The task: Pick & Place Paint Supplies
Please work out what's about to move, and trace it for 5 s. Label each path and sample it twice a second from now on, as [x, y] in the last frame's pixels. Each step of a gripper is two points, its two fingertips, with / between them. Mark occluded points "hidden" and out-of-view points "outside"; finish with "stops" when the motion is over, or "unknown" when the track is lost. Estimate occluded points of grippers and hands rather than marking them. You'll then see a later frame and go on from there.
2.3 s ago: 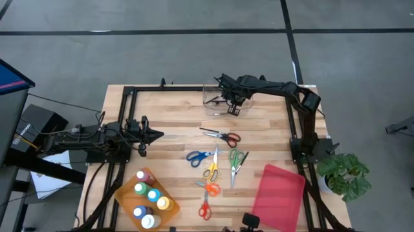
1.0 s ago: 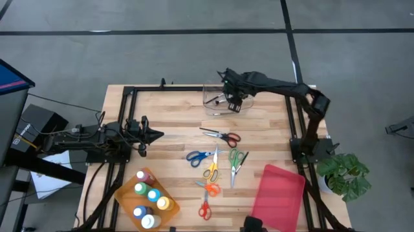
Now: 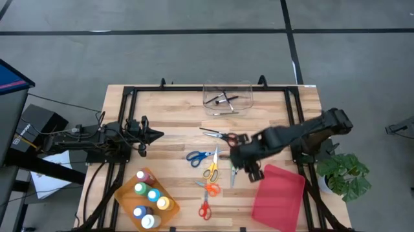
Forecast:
robot's right gripper: [241, 167]/[238, 158] [240, 174]/[237, 167] [239, 175]/[236, 168] [237, 177]/[233, 170] [240, 180]/[237, 173] [242, 180]/[239, 176] [242, 178]/[239, 174] [238, 174]/[238, 174] [235, 173]/[235, 173] [231, 176]/[231, 176] [229, 169]/[229, 169]

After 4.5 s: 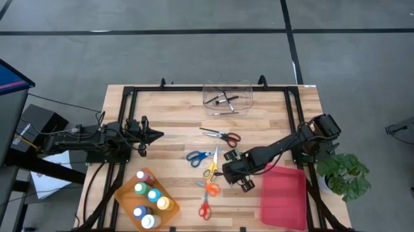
black-handled paintbrush: hidden hidden [226, 187] [225, 193] [225, 196] hidden hidden hidden hidden hidden hidden
robot's right gripper: [231, 176]/[231, 176] [229, 169]/[229, 169] [231, 151]/[231, 151] [222, 171]/[221, 164] [219, 197]/[216, 187] [213, 204]/[210, 195] [210, 207]/[207, 201] [213, 203]/[211, 196] [212, 199]/[211, 195] [211, 196]/[211, 196] [211, 204]/[211, 204]

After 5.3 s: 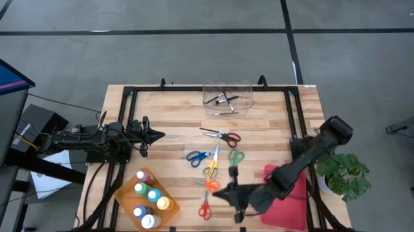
black-handled paintbrush: hidden [219, 157] hidden hidden [232, 102] [230, 112] stops
robot's right gripper: [213, 193]/[213, 193] [211, 154]/[211, 154] [214, 90]/[214, 90] [214, 88]/[214, 88] [218, 95]/[219, 95] [220, 97]/[220, 95] [221, 93]/[224, 87] [238, 121]/[241, 114] [240, 140]/[246, 135] [239, 144]/[246, 139] [238, 149]/[245, 144]

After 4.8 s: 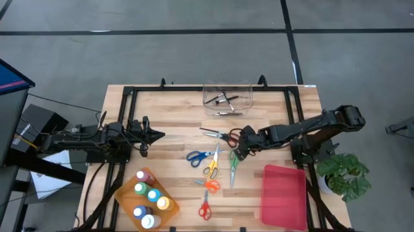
robot's left gripper: [165, 134]/[165, 134] [166, 134]/[166, 134] [166, 135]/[166, 135] [167, 135]/[167, 135] [167, 135]/[167, 135] [163, 130]/[163, 130] [159, 127]/[159, 127] [159, 127]/[159, 127] [163, 133]/[163, 133] stops
robot's right gripper: [238, 148]/[245, 144] [234, 153]/[240, 148] [237, 155]/[243, 149] [238, 156]/[243, 150] [238, 158]/[242, 152] [240, 156]/[241, 155] [240, 156]/[240, 156] [240, 156]/[240, 156] [240, 157]/[240, 156] [240, 156]/[240, 156] [241, 154]/[242, 153]

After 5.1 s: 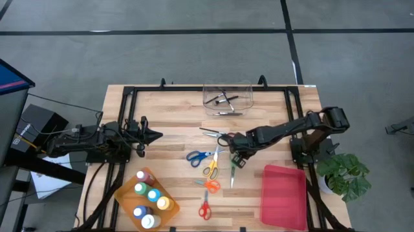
green scissors: [234, 165] [234, 166] [232, 169] [245, 180] [262, 183] [273, 196] [277, 200] [276, 196] [274, 194] [272, 192] [270, 192]
robot's right gripper: [242, 154]/[242, 153] [242, 154]/[243, 154] [240, 154]/[241, 154] [252, 163]/[252, 163] [270, 167]/[270, 167] [283, 178]/[284, 178] [286, 182]/[286, 182] [284, 181]/[284, 180] [282, 181]/[282, 180] [280, 179]/[280, 179] [278, 179]/[278, 179]

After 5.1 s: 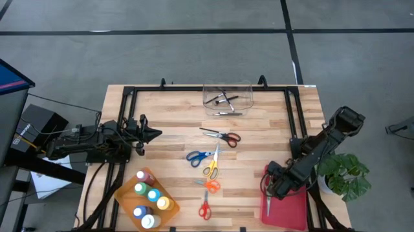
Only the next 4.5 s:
robot's right gripper: [277, 180]/[278, 179] [277, 181]/[278, 179] [275, 184]/[278, 180] [275, 185]/[278, 180] [276, 183]/[279, 178] [256, 160]/[259, 155] [235, 133]/[238, 129] [227, 141]/[230, 137] [228, 147]/[230, 143] [230, 147]/[232, 144]

